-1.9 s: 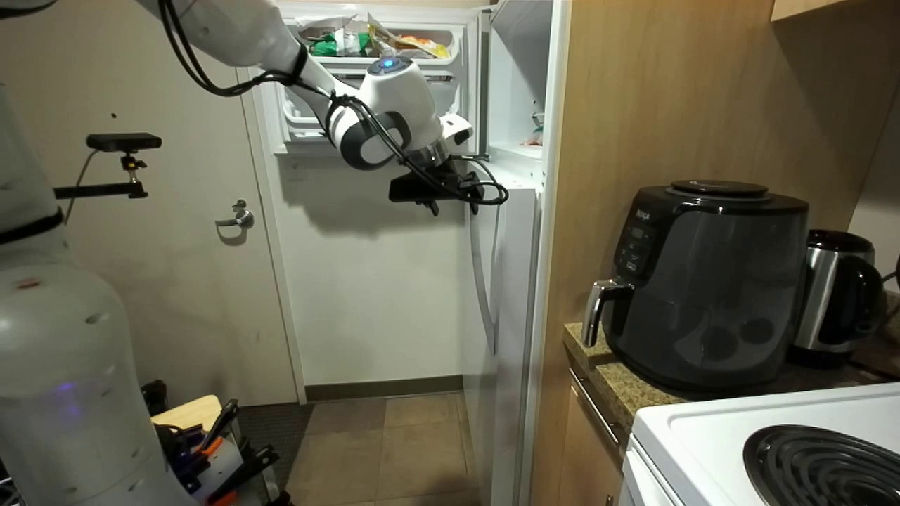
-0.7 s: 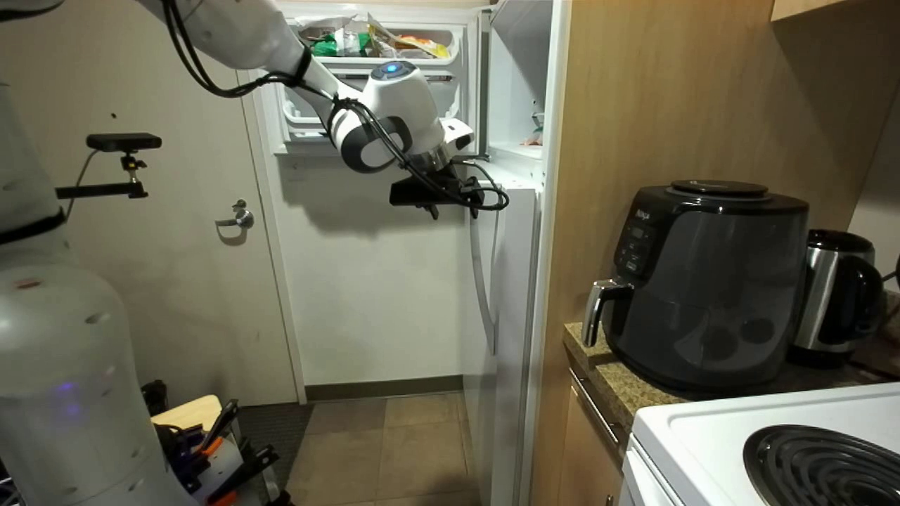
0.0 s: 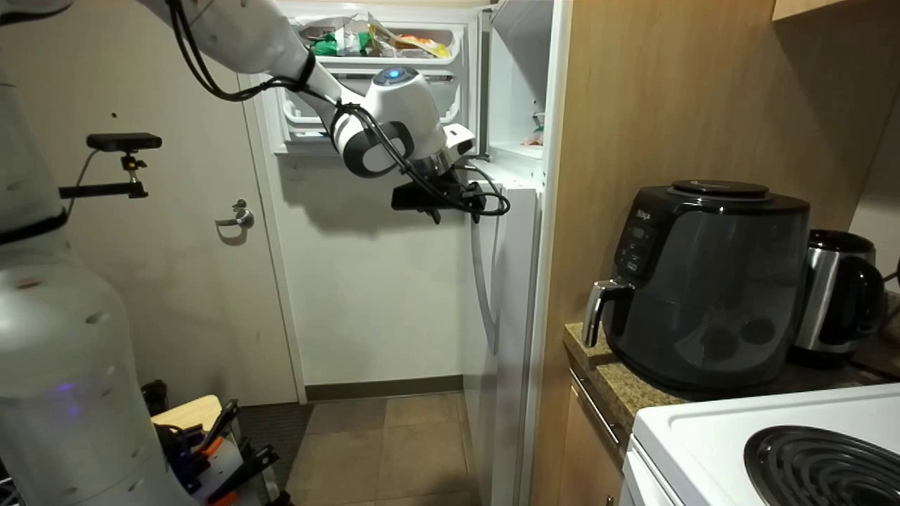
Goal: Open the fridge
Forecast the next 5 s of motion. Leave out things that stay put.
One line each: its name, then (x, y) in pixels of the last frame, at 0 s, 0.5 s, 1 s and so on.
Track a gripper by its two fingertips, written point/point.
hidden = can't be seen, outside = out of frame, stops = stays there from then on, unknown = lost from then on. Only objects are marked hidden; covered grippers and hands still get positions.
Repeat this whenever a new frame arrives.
white fridge door: (496, 340) (496, 340) (496, 340) (496, 340) (496, 340) (496, 340) (496, 340) (496, 340) (496, 340) (488, 341) (465, 340)
gripper: (476, 221)/(440, 221) (475, 226)/(440, 227) (475, 227)/(440, 224) (479, 237)/(442, 233) (491, 241)/(454, 240) (479, 240)/(444, 238) (479, 239)/(443, 238) (479, 239)/(443, 238) (478, 239)/(442, 239) (473, 240)/(438, 240) (426, 246)/(391, 247)

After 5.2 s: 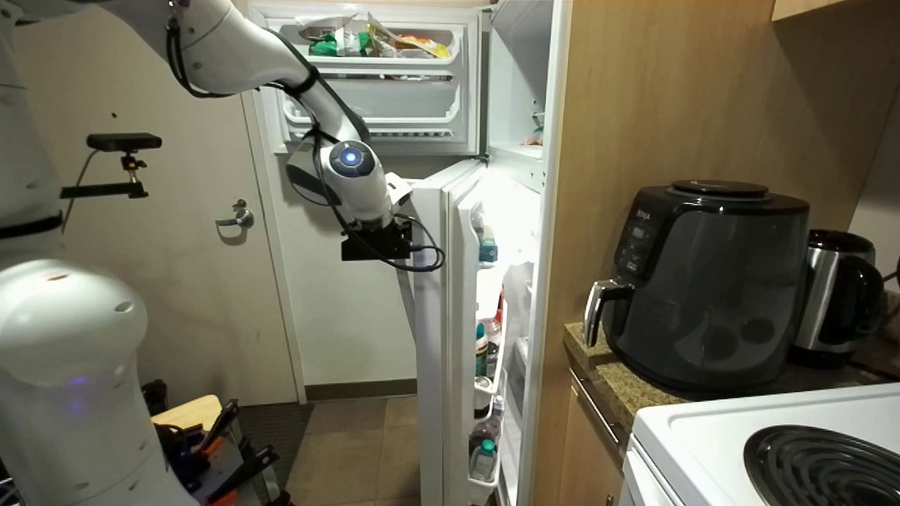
white fridge door: (454, 339) (441, 336) (437, 335) (433, 335) (437, 335) (448, 337) (469, 339) (493, 340) stops
gripper: (404, 246)/(369, 248) (381, 245)/(347, 248) (373, 244)/(339, 249) (366, 238)/(332, 247) (355, 246)/(321, 258) (374, 264)/(341, 277) (454, 286)/(417, 300) (506, 213)/(470, 229) (538, 212)/(501, 220) (532, 224)/(496, 221) (529, 227)/(494, 221)

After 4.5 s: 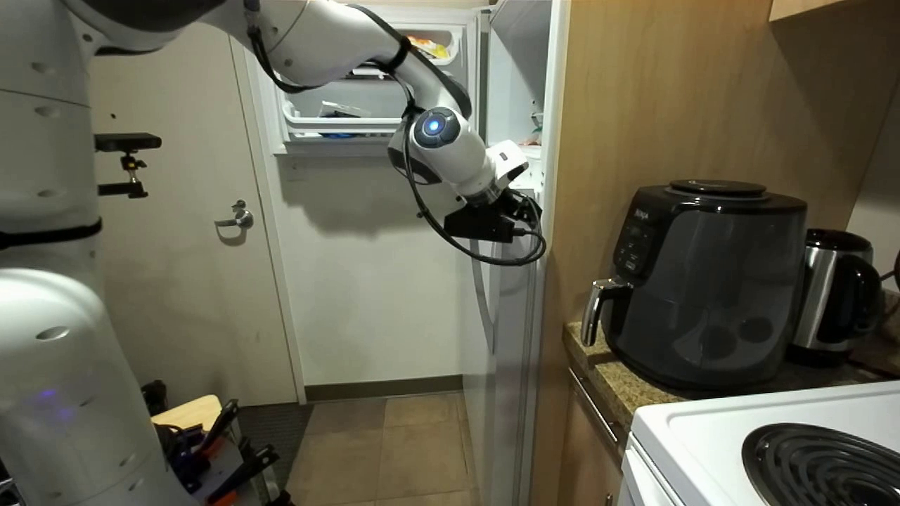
white fridge door: (496, 340) (492, 341) (484, 341) (466, 340) (437, 335) (418, 331) (406, 324) (396, 317) (391, 311) stops
gripper: (532, 225)/(496, 221) (528, 227)/(493, 221) (496, 228)/(462, 223) (462, 228)/(428, 225) (414, 231)/(381, 229) (371, 227)/(337, 227) (323, 220)/(287, 222) (293, 212)/(259, 215) (282, 206)/(250, 212) stops

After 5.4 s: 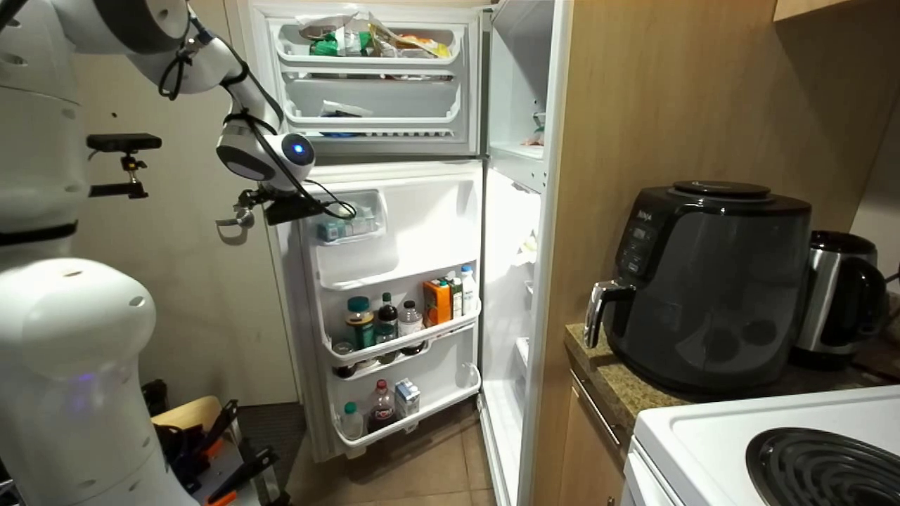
gripper: (282, 200)/(250, 206) (327, 198)/(294, 207) (366, 233)/(332, 244) (384, 264)/(350, 274) (392, 257)/(360, 268) (382, 250)/(353, 261) (378, 251)/(349, 262) (369, 248)/(340, 259) (355, 242)/(327, 253) (356, 229)/(329, 239) (363, 206)/(337, 216)

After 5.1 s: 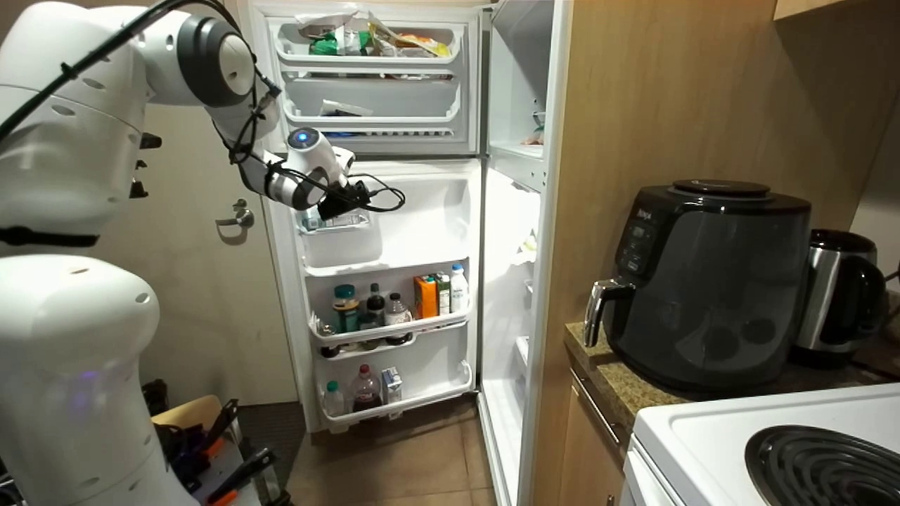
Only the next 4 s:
gripper: (363, 205)/(337, 215) (377, 205)/(349, 213) (394, 215)/(362, 221) (394, 224)/(359, 228) (402, 228)/(366, 230) (408, 224)/(371, 226) (396, 221)/(359, 222) stops

